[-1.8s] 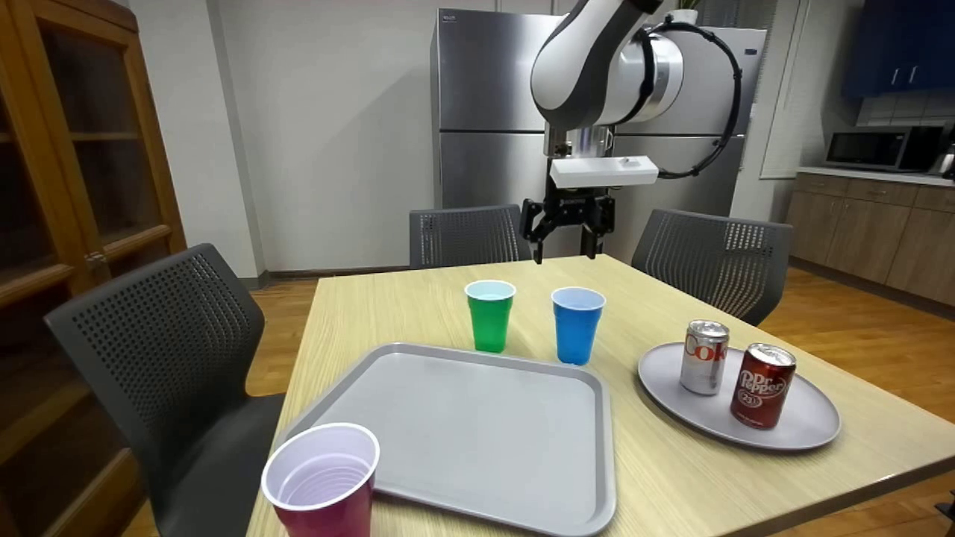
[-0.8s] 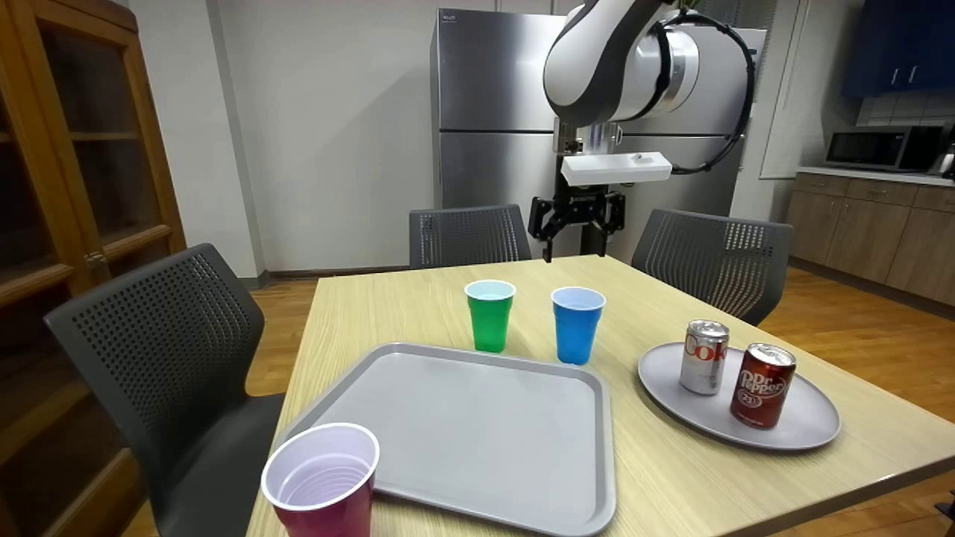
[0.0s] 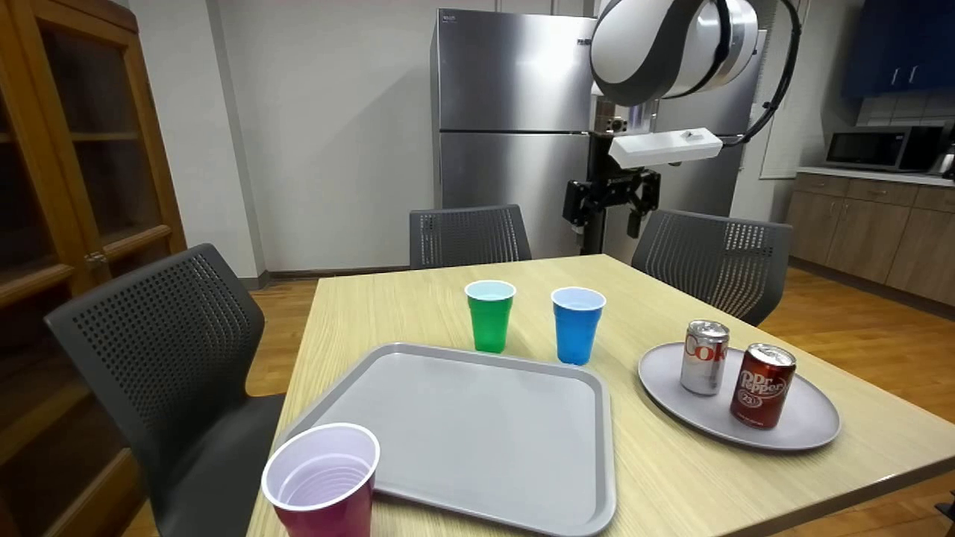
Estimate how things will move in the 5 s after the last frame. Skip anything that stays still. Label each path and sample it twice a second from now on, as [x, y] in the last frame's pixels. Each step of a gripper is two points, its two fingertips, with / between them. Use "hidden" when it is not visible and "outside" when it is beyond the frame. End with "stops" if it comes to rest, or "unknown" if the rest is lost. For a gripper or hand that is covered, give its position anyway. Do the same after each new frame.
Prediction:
gripper: [629, 236]/[585, 247] [667, 240]/[625, 250] [687, 253]/[645, 264] [701, 267]/[661, 281] [716, 284]/[676, 298] [721, 301]/[681, 315] [721, 312]/[682, 327] [728, 318]/[689, 335] [732, 321]/[693, 338] [729, 325]/[691, 343] [725, 332]/[688, 350]

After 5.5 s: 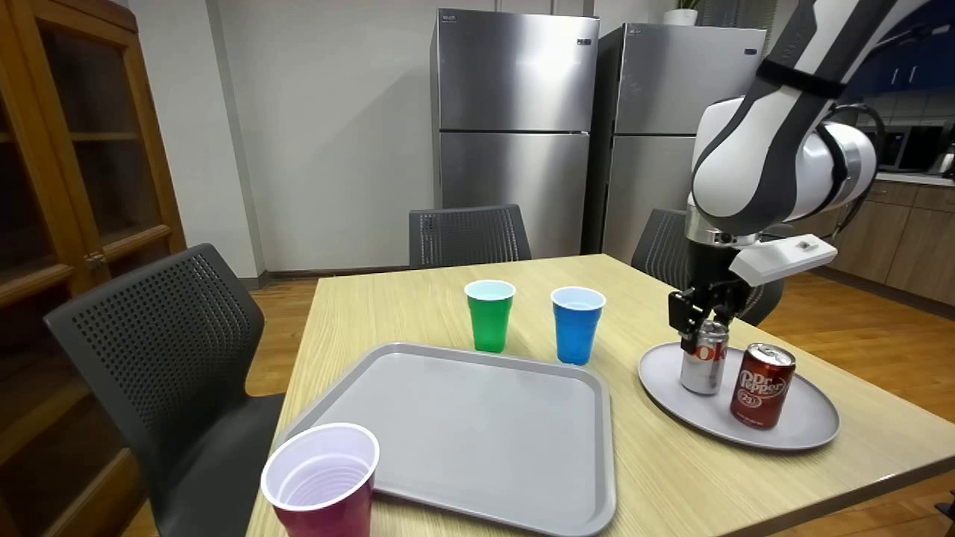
silver Diet Coke can: [704, 357] [703, 355] [685, 337] [655, 331] [626, 326] [600, 329] [575, 326] [542, 324] [523, 334] [518, 350] [518, 356]
gripper: [717, 338]/[691, 351] [716, 338]/[691, 350] [697, 320]/[672, 332] [667, 306]/[642, 316] [639, 307]/[614, 318] [612, 311]/[587, 323] [587, 306]/[563, 319] [551, 303]/[528, 316] [531, 316]/[510, 330] [526, 331]/[507, 347] [526, 335]/[508, 353]

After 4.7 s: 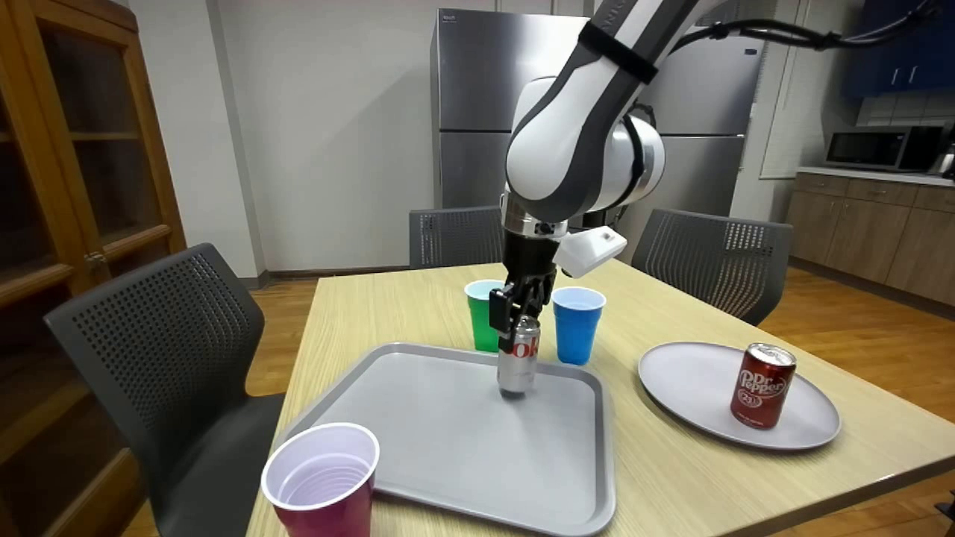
gripper: [526, 334]/[508, 350] [527, 335]/[509, 353] [531, 324]/[505, 350] [527, 305]/[500, 329] [533, 279]/[505, 300] [561, 265]/[531, 283] [607, 257]/[570, 271] [655, 265]/[612, 277] [686, 268]/[639, 281] [686, 268]/[640, 281] [699, 271]/[654, 285]

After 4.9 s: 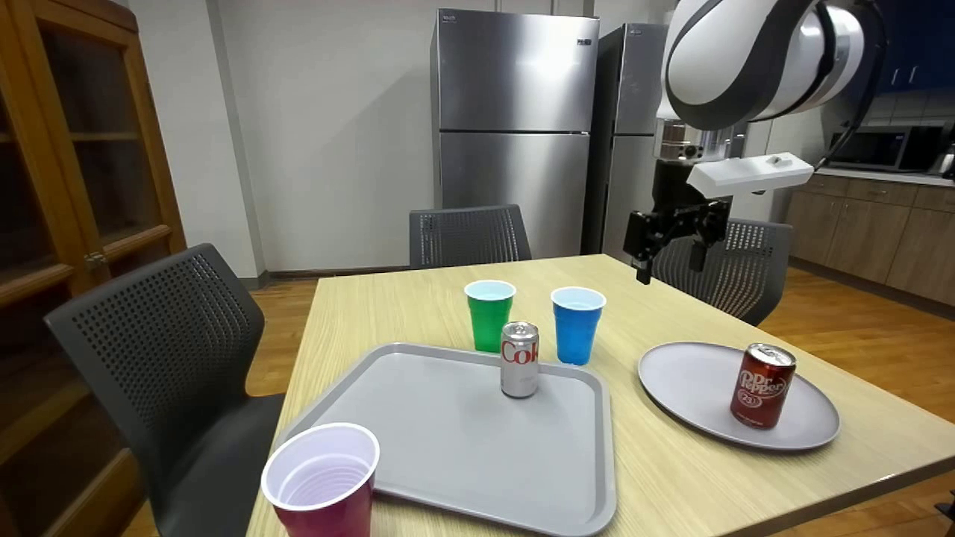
dark red Dr Pepper can: [762, 386] [762, 386] [762, 386] [762, 386] [762, 386] [762, 386] [762, 386] [762, 386] [762, 386] [762, 385] [751, 370]
gripper: [692, 269]/[646, 282] [719, 279]/[675, 293] [746, 295]/[702, 311] [776, 309]/[735, 328] [783, 322]/[743, 342] [782, 336]/[743, 357] [785, 347]/[747, 367] [791, 356]/[752, 377] [790, 358]/[752, 379] [782, 365]/[756, 379] [771, 350]/[746, 364]

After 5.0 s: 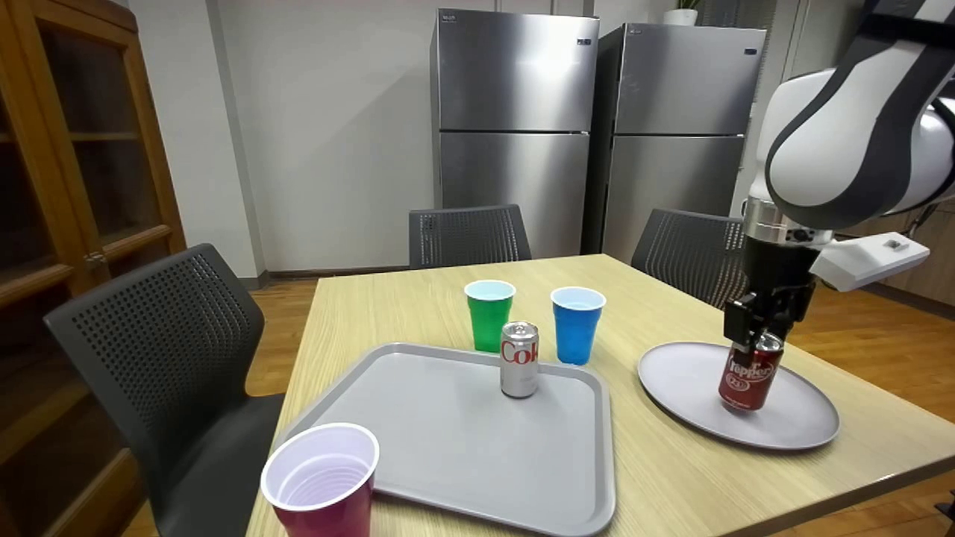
dark red Dr Pepper can: [751, 370] [715, 356] [681, 345] [663, 357] [640, 368] [619, 384] [597, 395] [575, 402] [566, 408] [557, 414] [554, 416]
gripper: [771, 350]/[746, 364] [739, 323]/[716, 336] [701, 324]/[680, 338] [683, 335]/[662, 350] [658, 344]/[635, 361] [640, 359]/[615, 379] [616, 367]/[591, 390] [590, 377]/[563, 400] [576, 389]/[549, 413] [579, 382]/[544, 411] [581, 376]/[540, 409]

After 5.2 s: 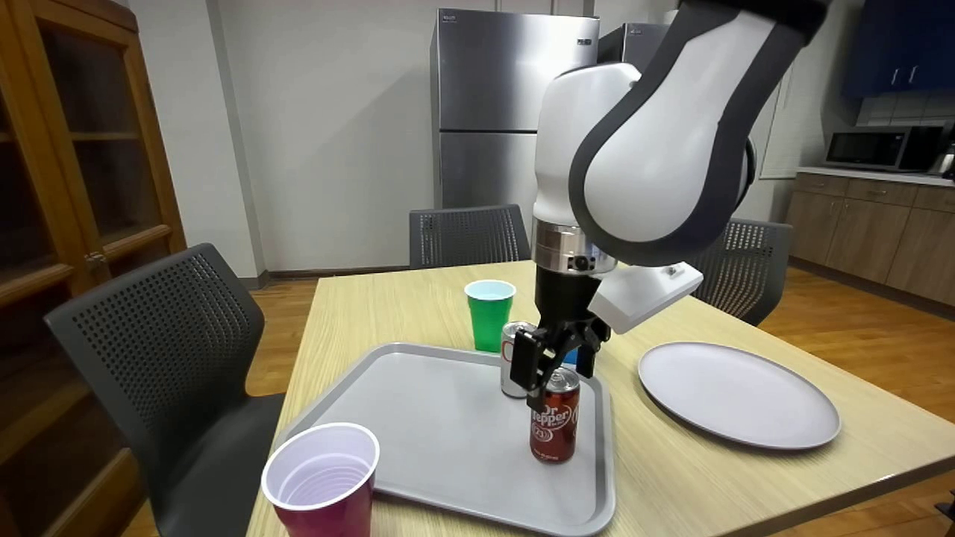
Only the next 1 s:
gripper: [580, 375]/[539, 409] [575, 355]/[533, 386] [583, 308]/[539, 333]

